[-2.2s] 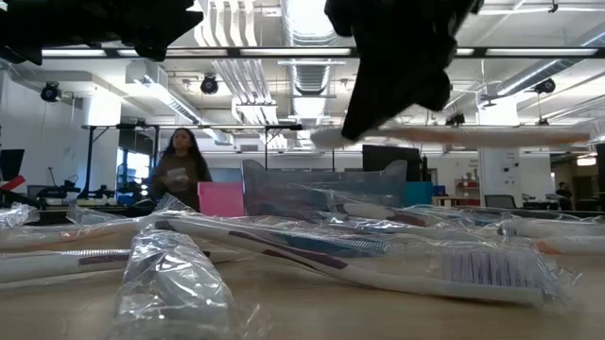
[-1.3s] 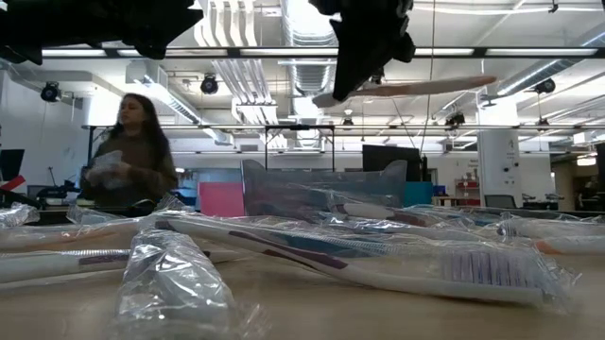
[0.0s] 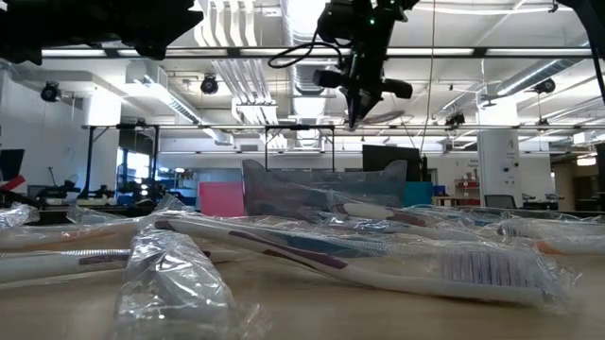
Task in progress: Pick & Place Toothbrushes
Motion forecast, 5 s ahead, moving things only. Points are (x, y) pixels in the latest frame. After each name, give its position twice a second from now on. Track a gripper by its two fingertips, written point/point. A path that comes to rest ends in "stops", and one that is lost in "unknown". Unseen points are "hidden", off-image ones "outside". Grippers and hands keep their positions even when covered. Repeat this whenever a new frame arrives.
orange and white wrapped toothbrush: (375, 120) (375, 141) (374, 159) hidden hidden hidden hidden hidden hidden hidden hidden
robot's right gripper: (352, 126)/(353, 126) (343, 137)/(344, 137) (347, 163)/(348, 163) (353, 183)/(354, 183) (360, 192)/(361, 192) (360, 195)/(361, 195) (356, 194)/(365, 195) (339, 173)/(351, 175) (326, 145)/(333, 147) (323, 110)/(324, 111) (305, 51)/(306, 52)

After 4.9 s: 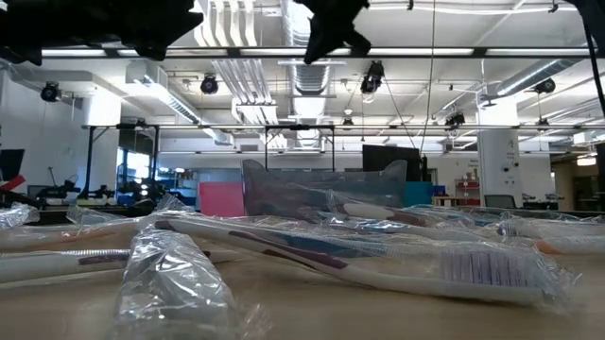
purple and white wrapped toothbrush: (236, 225) (236, 225) (236, 225) (236, 225) (236, 225) (236, 225) (236, 225) (236, 225) (236, 225) (252, 186) (279, 121)
robot's left gripper: (204, 17)/(194, 4) (204, 22)/(194, 10) (204, 42)/(193, 30) (208, 53)/(203, 44) (215, 94)/(210, 92) (207, 127)/(197, 130) (207, 177)/(193, 183) (214, 212)/(197, 218) (216, 232)/(201, 237) (189, 230)/(184, 231) (167, 194)/(163, 195)
robot's right gripper: (306, 62)/(307, 63) (311, 18)/(311, 18) (367, 8)/(367, 8) outside (366, 10)/(366, 10) outside (479, 14)/(479, 14) (487, 33)/(487, 33) (487, 38)/(487, 39) stops

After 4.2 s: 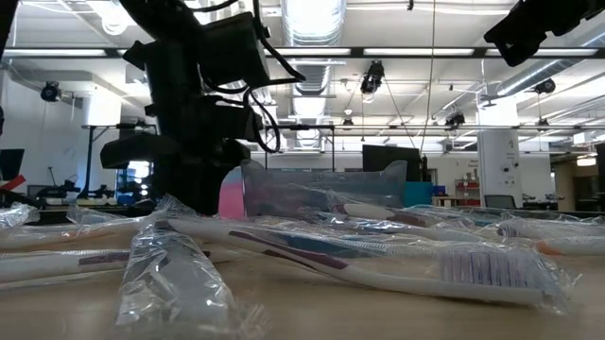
purple and white wrapped toothbrush: (236, 225) (263, 160) (290, 95) (317, 30) (299, 72) (282, 114) (265, 156) hidden hidden hidden hidden
robot's left gripper: (210, 229)/(199, 233) (169, 227)/(165, 227) (203, 148)/(199, 148) (291, 50)/(293, 49) (282, 72)/(284, 71) (265, 119)/(267, 118) (257, 159)/(260, 158) (250, 189)/(253, 188) (244, 196)/(249, 194) (242, 196)/(255, 190) (247, 190)/(262, 180)

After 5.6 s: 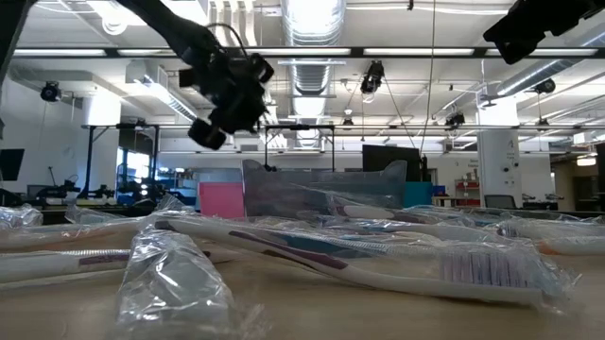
blue and white wrapped toothbrush: (486, 220) (486, 220) (486, 220) (486, 220) (486, 220) (486, 220) (486, 220) (486, 220) (489, 219) (491, 218) (490, 199)
robot's left gripper: (254, 131)/(266, 114) (238, 62)/(244, 43) (234, 20)/(233, 3) (250, 2)/outside (240, 48)/(232, 34) (236, 59)/(228, 47) stops
robot's right gripper: (487, 38)/(486, 38) (477, 14)/(477, 14) (452, 2)/(452, 2) (429, 36)/(428, 36) (436, 91)/(436, 91) (487, 171)/(487, 171) (484, 182)/(485, 183) (488, 218)/(492, 217) (495, 242)/(500, 237) (501, 234)/(502, 233) (512, 223)/(513, 222)

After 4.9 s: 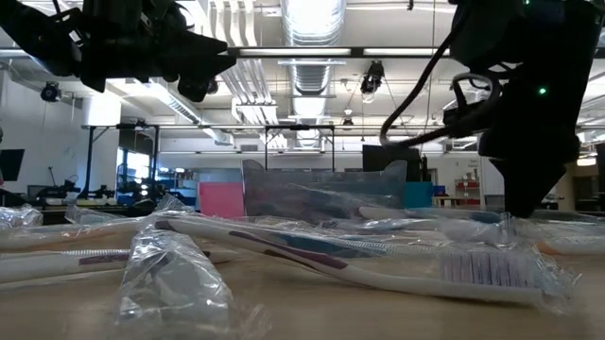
blue and white wrapped toothbrush: (493, 217) (477, 127) (461, 37) (420, 8) hidden hidden (337, 3) (318, 13) (309, 18) (310, 28) (304, 34)
robot's left gripper: (236, 61)/(228, 48) (236, 63)/(228, 49) (235, 65)/(227, 50) (235, 76)/(229, 56) (243, 84)/(239, 60) (234, 58)/(226, 24) (231, 8)/(205, 12) (255, 13)/(247, 43) outside/(285, 26) outside outside/(297, 5)
robot's right gripper: (512, 228)/(513, 228) (497, 160)/(497, 161) outside outside outside outside outside (311, 21)/(310, 18) (309, 23)/(308, 20) (311, 26)/(310, 23) (314, 29)/(310, 18)

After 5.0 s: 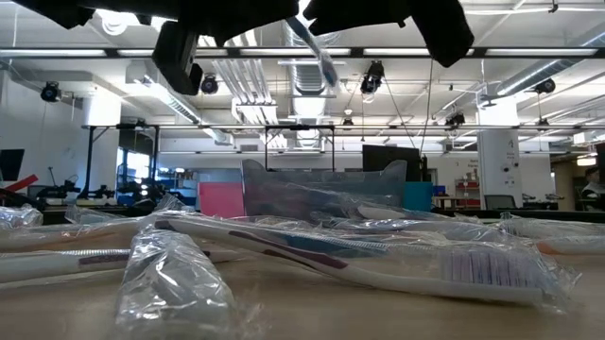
blue and white wrapped toothbrush: (304, 34) (287, 39) (270, 49) (267, 90) (275, 96) (287, 103) (318, 103) (310, 128) (309, 145) (313, 153) (315, 160)
robot's left gripper: outside/(297, 5) (295, 16)/(295, 20) (287, 33)/(286, 33) (283, 91)/(282, 91) (292, 97)/(291, 97) (294, 111)/(292, 110) (332, 104)/(330, 105) (322, 133)/(320, 135) (321, 149)/(320, 151) (319, 162)/(317, 164) (329, 160)/(323, 167)
robot's right gripper: (314, 29)/(310, 18) (419, 73)/(419, 65) (478, 70)/(481, 67) (479, 64)/(480, 63) (479, 65)/(480, 65) (519, 66)/(519, 66) (522, 52)/(523, 55) (521, 51)/(522, 55) (520, 50)/(522, 56) stops

